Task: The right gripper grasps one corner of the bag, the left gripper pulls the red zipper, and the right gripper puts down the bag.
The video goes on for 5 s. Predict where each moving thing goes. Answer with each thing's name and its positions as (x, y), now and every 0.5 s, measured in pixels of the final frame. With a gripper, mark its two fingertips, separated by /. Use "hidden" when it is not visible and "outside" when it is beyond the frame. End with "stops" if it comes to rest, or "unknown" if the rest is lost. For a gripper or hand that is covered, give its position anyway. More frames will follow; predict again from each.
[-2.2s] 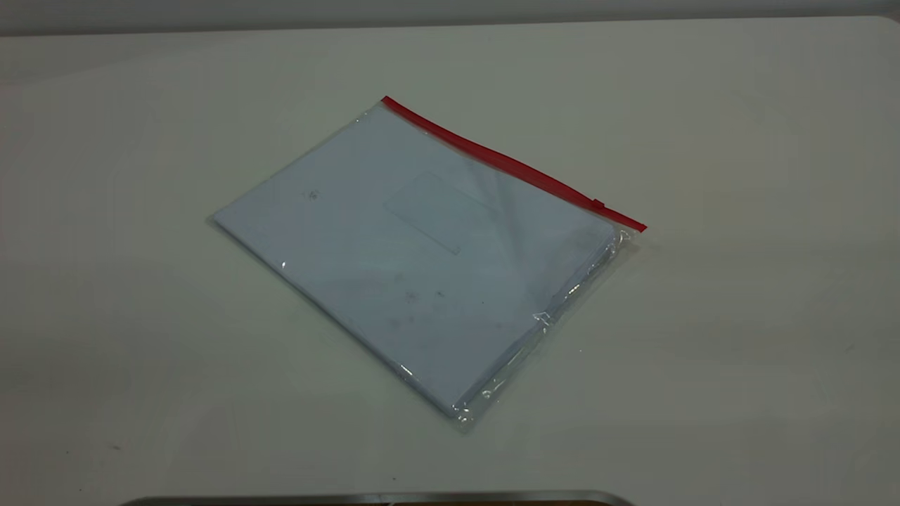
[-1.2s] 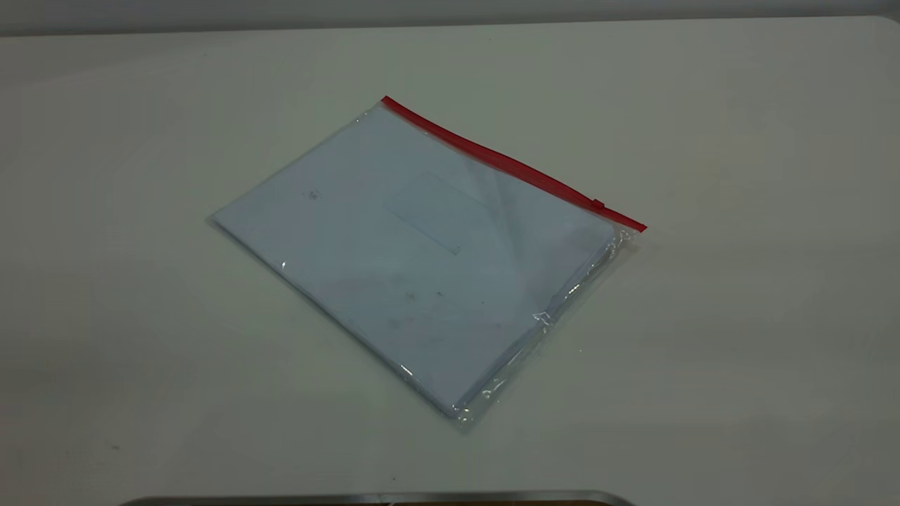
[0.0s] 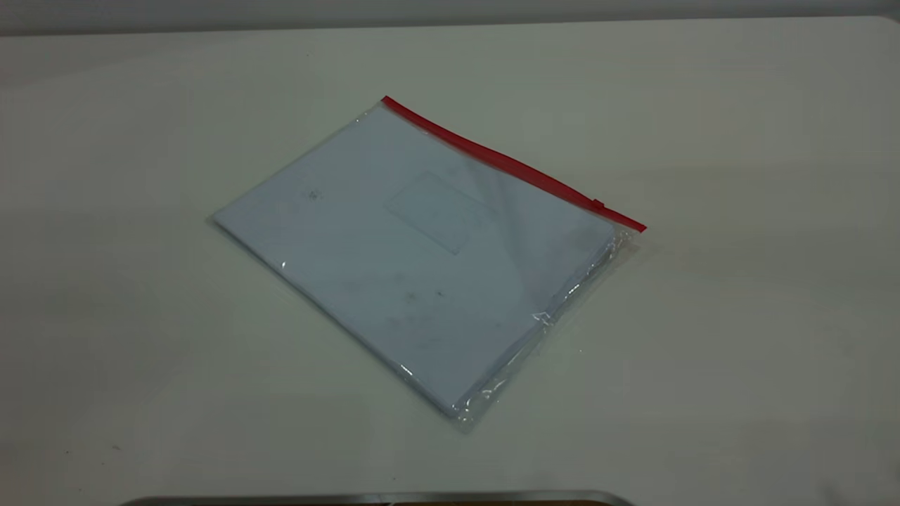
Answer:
clear document bag with red zipper: (429, 249) (429, 249) (429, 249) (429, 249) (424, 250) (431, 256) (445, 255) (423, 212) (401, 169) (396, 180) (375, 213)
robot's left gripper: outside outside outside outside outside outside outside outside outside outside (427, 19)/(446, 19)
robot's right gripper: outside (852, 98)/outside (681, 173)/(721, 192) (628, 223)/(660, 242) (570, 220)/(594, 236) (570, 236)/(586, 247) (636, 188)/(637, 189) (523, 118)/(524, 118) (519, 34)/(520, 33) (509, 63)/(510, 61) (484, 102)/(485, 101)

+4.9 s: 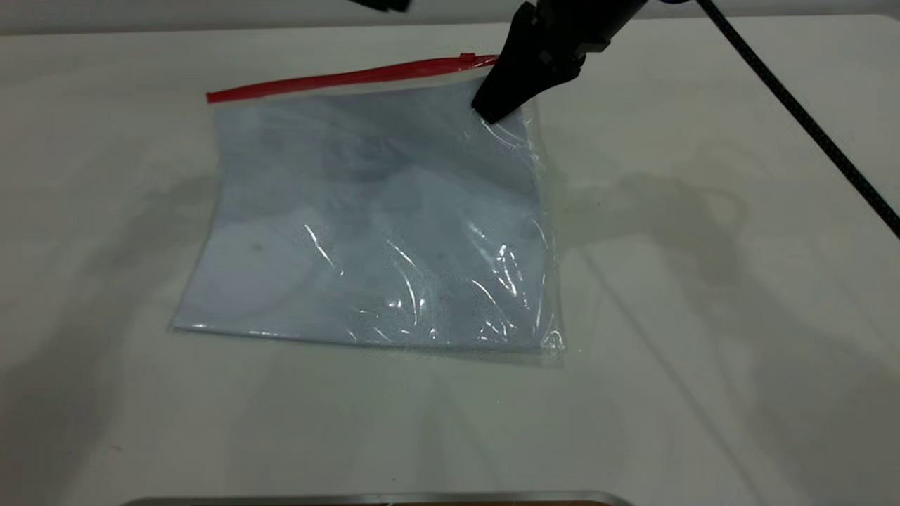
clear document bag with red zipper: (377, 214) (363, 210) (359, 207) (357, 204) (355, 200) (385, 184) (426, 164) (445, 153) (435, 156) (409, 170) (408, 171)
robot's left gripper: (411, 10)/(430, 9) (462, 59)/(478, 61) (468, 64)/(482, 64) (476, 56)/(482, 56) (478, 50)/(482, 50) (461, 36)/(465, 36) (423, 23)/(426, 23) (354, 15)/(357, 15) outside (432, 14)/(446, 13) (432, 42)/(444, 41)
robot's right gripper: (488, 104)/(489, 102) (477, 98)/(478, 97) (475, 98)/(476, 97) (475, 96)/(476, 95) (476, 88)/(477, 87) (494, 66)/(495, 65) (536, 43)/(537, 42) (563, 37)/(564, 36) (546, 45)/(547, 44) (517, 54)/(518, 53) (517, 54)/(518, 53)

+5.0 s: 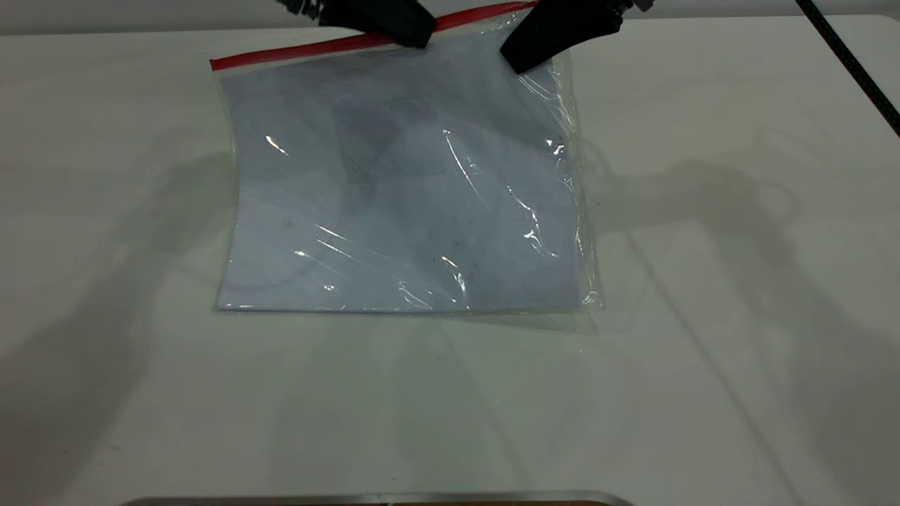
clear document bag with red zipper: (408, 171) (410, 168) (431, 157) (456, 145) (481, 132) (500, 122) (517, 134) (492, 192) stops
robot's left gripper: (432, 45)/(444, 44) (440, 39)/(441, 39) (409, 27)/(410, 27) (345, 52)/(346, 52) (292, 58)/(294, 57) (257, 3)/(262, 2) outside outside outside outside outside
robot's right gripper: (518, 54)/(518, 53) (532, 47)/(532, 46) (557, 26)/(558, 26) (603, 6)/(604, 5) outside outside (625, 32)/(627, 32) (621, 139)/(646, 136) outside outside outside

